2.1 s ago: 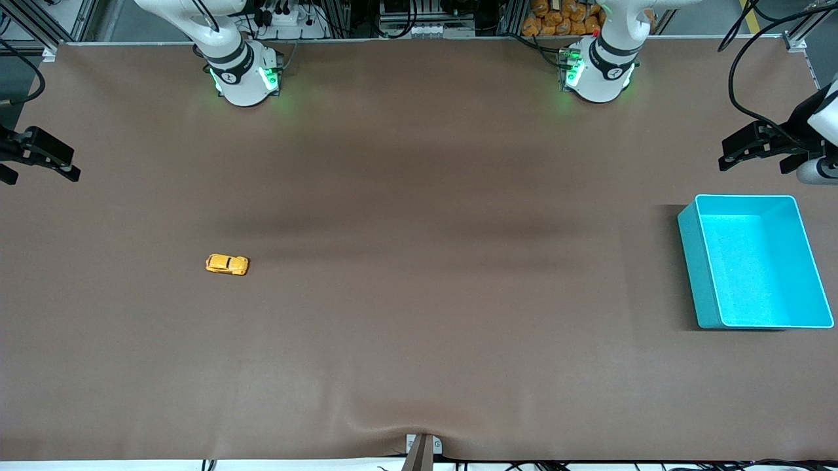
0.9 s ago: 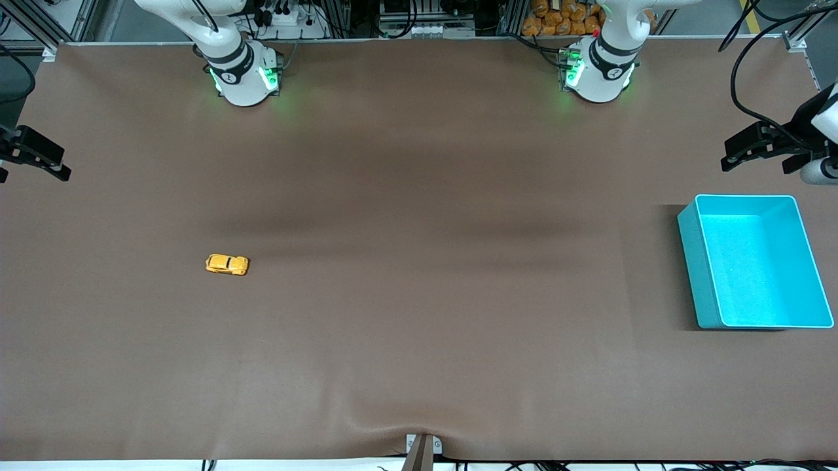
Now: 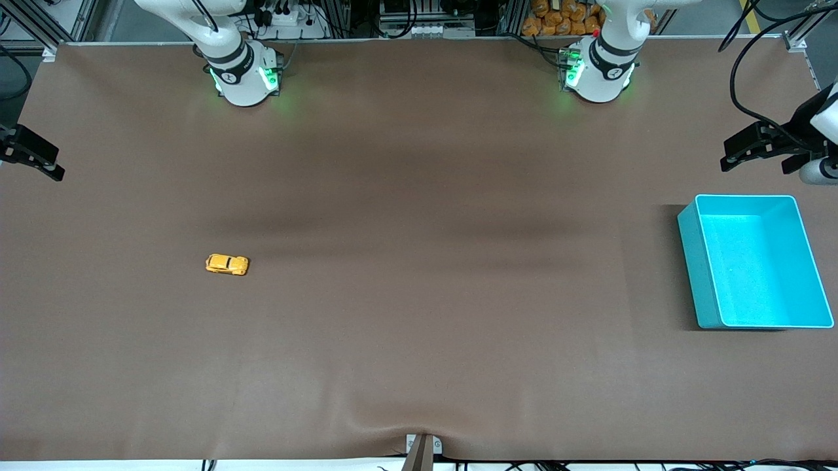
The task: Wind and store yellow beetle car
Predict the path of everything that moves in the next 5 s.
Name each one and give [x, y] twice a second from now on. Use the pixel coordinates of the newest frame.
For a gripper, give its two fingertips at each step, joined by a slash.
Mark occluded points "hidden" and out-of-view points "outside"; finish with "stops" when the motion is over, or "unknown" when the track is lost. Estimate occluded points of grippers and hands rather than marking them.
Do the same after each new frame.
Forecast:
robot's right gripper: outside/[59, 176] [1, 177]/[62, 175] [8, 177]/[69, 175] [120, 184]/[175, 169] [201, 208]/[244, 185] [222, 241]/[248, 207] [207, 261]/[221, 225] [208, 270]/[215, 240] [215, 271]/[220, 245] [221, 271]/[225, 248] [222, 271]/[226, 251]

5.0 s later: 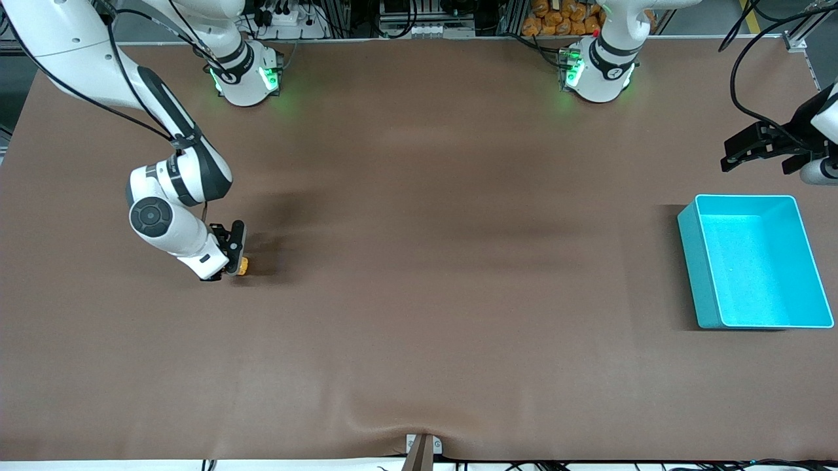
yellow beetle toy car: [227, 264] [223, 264] [205, 266] [180, 265] [154, 264] [139, 263] [133, 263] [150, 265] [251, 273] [414, 280] [564, 279]
robot's right gripper: [222, 271]/[226, 251] [217, 271]/[219, 258] [199, 272]/[201, 259] [172, 273]/[176, 259] [148, 271]/[151, 258] [129, 269]/[133, 256] [125, 270]/[129, 256] [109, 271]/[120, 240] [86, 269]/[97, 235] [67, 270]/[81, 235] [24, 269]/[47, 231]

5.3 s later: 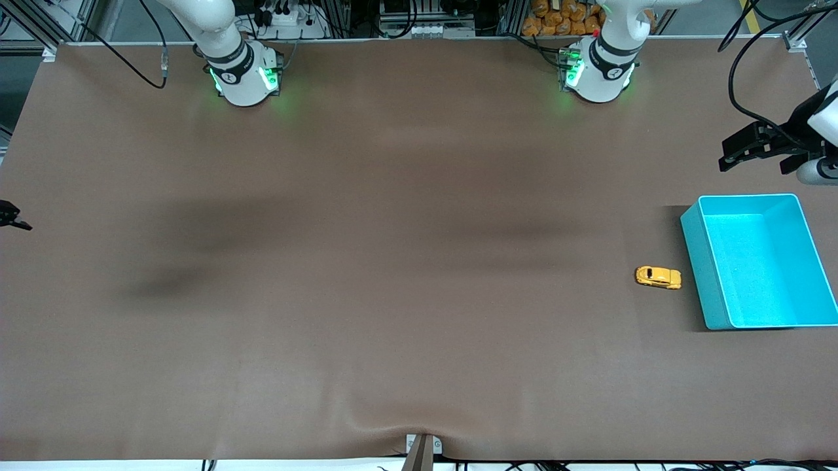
yellow beetle toy car: [659, 277] [659, 277] [659, 277] [659, 277] [659, 277] [659, 277] [659, 277] [657, 278] [655, 279] [679, 270] [714, 260]
robot's left gripper: [724, 166]/[779, 168] [733, 178]/[786, 177] [725, 213]/[770, 205] [681, 243]/[718, 228] [659, 274]/[681, 247] [660, 297]/[662, 262] [670, 292]/[668, 259] [659, 290]/[658, 260] [656, 288]/[656, 272] [658, 282]/[661, 266] [711, 268]/[721, 254]
robot's right gripper: outside/[26, 228] outside/[7, 222] [8, 218]/[63, 215] [30, 216]/[85, 212] [35, 218]/[92, 214] [30, 217]/[91, 216] [20, 198]/[85, 199] [19, 180]/[82, 183] [19, 175]/[80, 178] [23, 160]/[84, 163] [24, 161]/[84, 164]

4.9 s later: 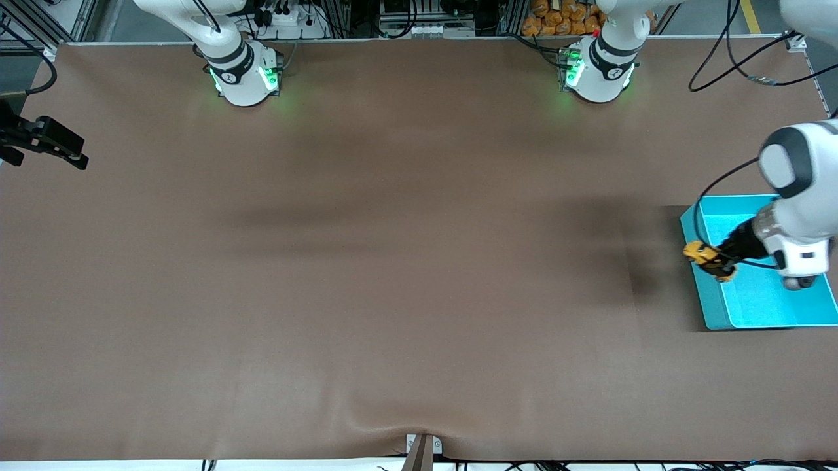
yellow beetle toy car: [710, 260] [757, 258] [780, 260] [775, 263] [767, 265] [760, 268] [749, 272] stops
robot's left gripper: [705, 269]/[714, 255] [748, 264]/[761, 254] [767, 264]/[786, 258] [780, 257]/[800, 255] [756, 262]/[774, 260] [748, 270]/[766, 269] [738, 274]/[755, 273] [740, 281]/[773, 281] [757, 276]/[802, 277] [721, 236]/[772, 236] [694, 184]/[749, 183]
robot's right gripper: [24, 161]/[84, 164] [27, 160]/[86, 163] [8, 152]/[67, 156] outside/[55, 156] outside/[37, 154] outside/[30, 152] outside/[29, 151] outside/[34, 145] outside/[33, 140] stops

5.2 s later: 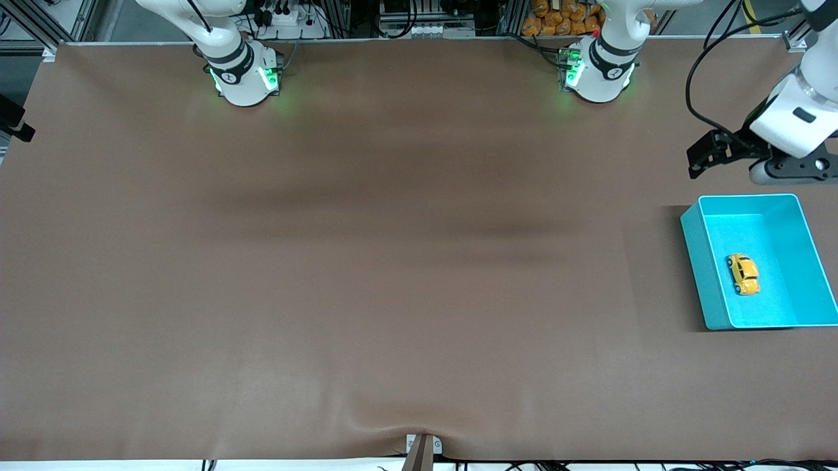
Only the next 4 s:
robot's left gripper: [694, 172]/[749, 172] [701, 154]/[757, 154] [709, 150]/[764, 150] stops

